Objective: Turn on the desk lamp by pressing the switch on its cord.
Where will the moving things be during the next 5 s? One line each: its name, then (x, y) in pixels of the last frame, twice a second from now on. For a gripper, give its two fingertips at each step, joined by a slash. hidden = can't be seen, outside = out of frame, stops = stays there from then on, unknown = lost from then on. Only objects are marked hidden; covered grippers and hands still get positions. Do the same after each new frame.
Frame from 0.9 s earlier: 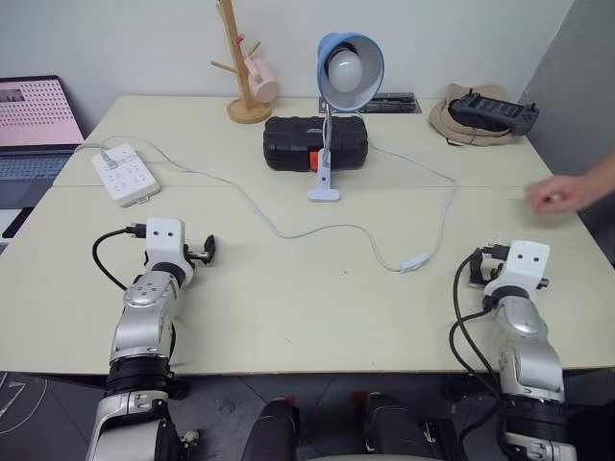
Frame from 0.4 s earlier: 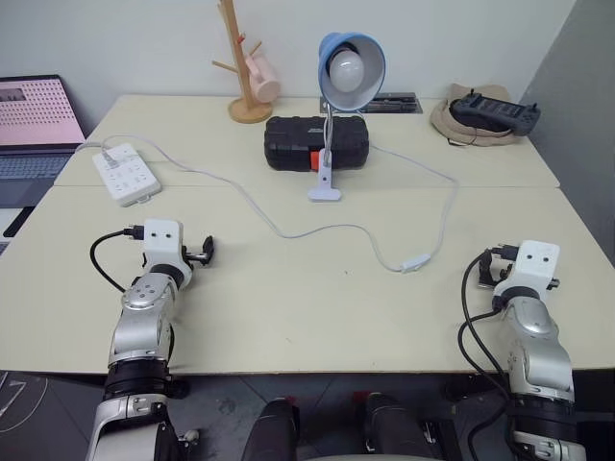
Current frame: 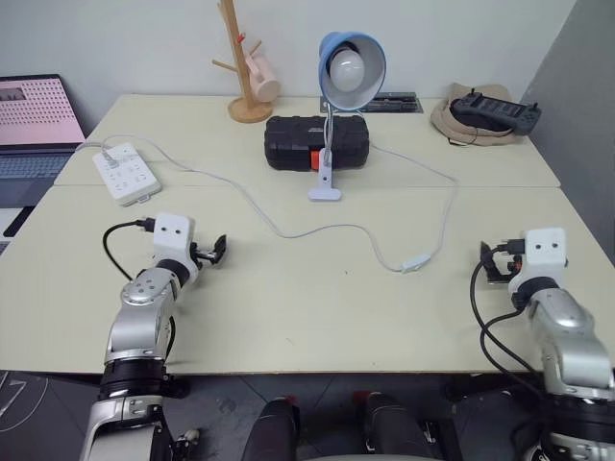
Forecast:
white inline cord switch: (415, 262) (415, 262) (415, 262) (415, 262) (408, 249) (385, 201) (381, 207) (378, 211) (381, 210) stops
left gripper: (169, 232)/(225, 235) (239, 246)/(272, 271) (308, 259)/(318, 306) (327, 260)/(333, 311) (326, 252)/(336, 296) (327, 231)/(344, 248) (364, 212)/(372, 218) (386, 200)/(388, 201) (384, 203)/(387, 204) (382, 206)/(385, 206) (381, 196)/(380, 203)
right gripper: (482, 241)/(540, 240) (453, 242)/(488, 260) (423, 244)/(436, 280) (416, 248)/(422, 276) (414, 248)/(415, 255) (391, 214)/(391, 216) (387, 220)/(388, 223) (385, 224)/(386, 227) (387, 223)/(388, 226) stops

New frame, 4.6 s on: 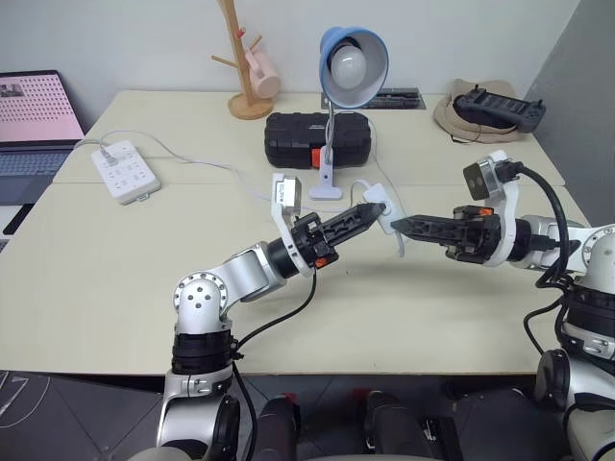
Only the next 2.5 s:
white inline cord switch: (384, 208) (384, 213) (383, 217) (370, 220) (350, 229) (338, 234)
left gripper: (383, 205)/(386, 206) (380, 194)/(378, 203) (376, 183)/(371, 200) (337, 192)/(338, 217) (289, 205)/(302, 235) (258, 213)/(277, 245)
right gripper: (390, 223)/(391, 226) (390, 227)/(391, 230) (389, 232)/(390, 234) (379, 228)/(378, 237) (364, 226)/(361, 248) (362, 224)/(356, 260)

